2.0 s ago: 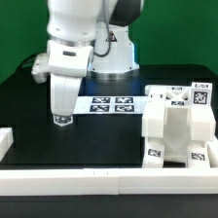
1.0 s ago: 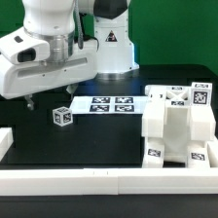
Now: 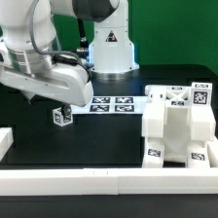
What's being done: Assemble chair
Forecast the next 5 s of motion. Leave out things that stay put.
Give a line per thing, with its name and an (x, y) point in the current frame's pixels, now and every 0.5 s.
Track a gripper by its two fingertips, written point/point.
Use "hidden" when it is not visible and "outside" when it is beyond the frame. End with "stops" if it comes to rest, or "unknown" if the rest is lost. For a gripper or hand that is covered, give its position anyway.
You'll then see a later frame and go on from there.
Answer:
white tagged cube nut: (63, 116) (63, 116) (63, 116) (63, 116) (63, 116) (63, 116) (63, 116) (63, 116) (60, 113) (74, 99) (89, 85)
gripper: (36, 105)/(63, 112) (53, 103)/(73, 112) (48, 100)/(69, 108) (44, 98)/(64, 106) (50, 108)/(67, 117) (50, 109)/(67, 119) (52, 108)/(66, 119) (54, 109)/(67, 119) (57, 112)/(63, 116) (60, 89)/(68, 92) (59, 96)/(68, 98)

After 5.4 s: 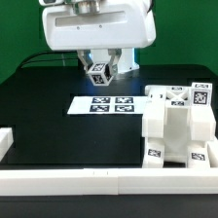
white tagged cube nut: (100, 74) (137, 74) (164, 73) (160, 74) (158, 79) (159, 83) (159, 84) (159, 83) (158, 86) (158, 88) (158, 89)
gripper: (94, 73)/(108, 73) (125, 71)/(141, 71) (155, 75)/(173, 74) (153, 77)/(171, 77) (150, 79)/(168, 79) (151, 83)/(169, 84) (150, 85)/(168, 86) (153, 81)/(170, 82) (146, 83)/(164, 84) (149, 88)/(167, 88) (149, 90)/(167, 91)

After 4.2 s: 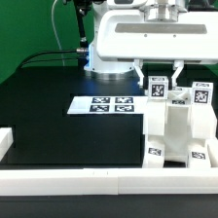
white tagged cube nut: (158, 88) (158, 89) (157, 89) (157, 90) (157, 90) (157, 90) (157, 90) (157, 90) (157, 91) (158, 92) (159, 92)
gripper: (149, 86)/(166, 87) (149, 88)/(167, 89) (149, 90)/(167, 91) (137, 90)/(178, 91) (134, 75)/(176, 75) (131, 76)/(173, 78) (137, 87)/(178, 90) (148, 87)/(166, 89) (151, 87)/(164, 91) (153, 88)/(162, 92) (144, 88)/(180, 93)

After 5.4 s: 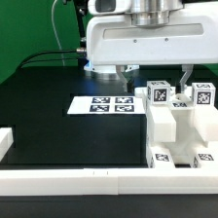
gripper: (136, 91)/(177, 91) (146, 91)/(164, 92) (149, 91)/(161, 94) (156, 90)/(159, 95) (152, 89)/(173, 97) (144, 90)/(180, 96) (151, 92)/(170, 94) (154, 91)/(163, 95) (156, 92)/(163, 96) (144, 90)/(178, 96) (140, 92)/(183, 95)

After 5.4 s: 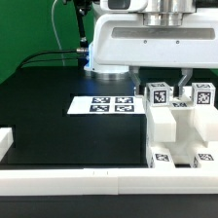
gripper: (144, 93)/(175, 95) (152, 93)/(169, 95) (156, 91)/(164, 95) (158, 92)/(158, 97) (150, 88)/(168, 98) (141, 89)/(176, 96) (151, 92)/(168, 95) (155, 91)/(164, 96) (160, 91)/(159, 96) (162, 91)/(157, 97) (158, 88)/(175, 98)

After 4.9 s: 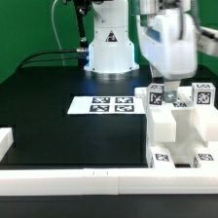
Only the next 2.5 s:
gripper: (161, 88)/(168, 98) (152, 89)/(180, 97) (151, 91)/(175, 95) (157, 91)/(166, 95) (161, 91)/(162, 96) (163, 91)/(161, 96)

